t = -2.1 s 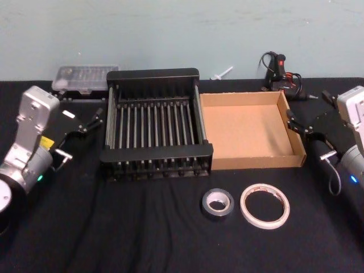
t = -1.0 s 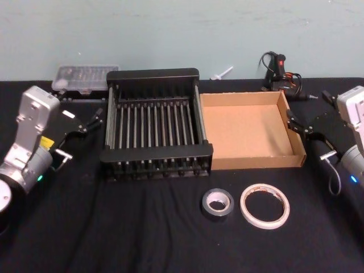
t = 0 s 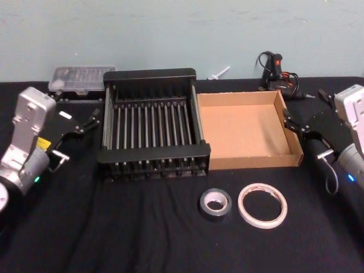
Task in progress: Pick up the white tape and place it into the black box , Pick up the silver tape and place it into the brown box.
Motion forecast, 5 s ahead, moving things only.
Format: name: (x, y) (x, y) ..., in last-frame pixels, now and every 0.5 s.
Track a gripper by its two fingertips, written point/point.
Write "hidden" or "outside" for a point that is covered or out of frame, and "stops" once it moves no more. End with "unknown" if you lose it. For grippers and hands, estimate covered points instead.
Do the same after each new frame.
robot's right gripper: (288, 109)/(321, 93) (286, 116)/(319, 100) (280, 132)/(313, 116) (274, 158)/(305, 141) (270, 184)/(299, 168) (268, 195)/(297, 178) (267, 200)/(295, 184) (266, 202)/(295, 186) (266, 204)/(294, 188) (268, 202)/(292, 189) (275, 198)/(285, 193)

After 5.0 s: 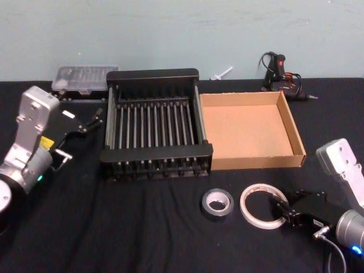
white tape roll: (264, 206) (268, 199) (272, 191) (275, 173) (269, 134) (245, 99) (208, 85) (177, 87) (165, 98) (162, 109) (164, 114)
robot's right gripper: (275, 198)/(285, 193) (280, 197)/(283, 195) (283, 188)/(286, 186) (291, 158)/(294, 156) (287, 119)/(289, 117) (261, 82)/(264, 80) (222, 67)/(225, 65) (190, 71)/(192, 69) (179, 84)/(181, 82) (175, 94)/(178, 92) (176, 97)/(178, 95)

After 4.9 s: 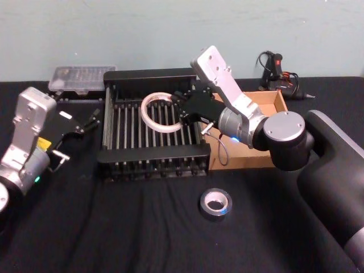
white tape roll: (163, 113) (167, 121) (175, 130) stops
robot's right gripper: (176, 97)/(178, 95) (175, 97)/(179, 93) (168, 101)/(183, 88) (164, 106)/(188, 84) (166, 105)/(191, 84) (186, 98)/(213, 78) (218, 108)/(246, 89) (230, 148)/(257, 127) (226, 180)/(251, 158) (221, 193)/(244, 169) (215, 197)/(237, 173)

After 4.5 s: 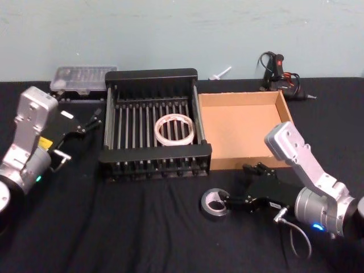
silver tape roll: (217, 205) (217, 205) (217, 205) (217, 205) (217, 204) (218, 202) (221, 200) (238, 177) (245, 151) (249, 125) (246, 117)
robot's right gripper: (221, 193)/(244, 169) (215, 197)/(237, 173) (212, 200)/(235, 176) (213, 200)/(235, 176) (216, 195)/(231, 180) (223, 190)/(227, 186) (224, 189)/(227, 185) (244, 165)/(248, 162) (262, 128)/(267, 125) (261, 105)/(265, 103) (252, 108)/(256, 106)

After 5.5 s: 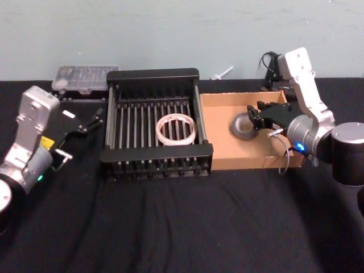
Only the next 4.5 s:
robot's right gripper: (250, 108)/(258, 105) (243, 110)/(263, 102) (239, 111)/(268, 101) (242, 105)/(272, 94) (256, 93)/(290, 81) (261, 105)/(296, 92) (261, 108)/(296, 95) stops

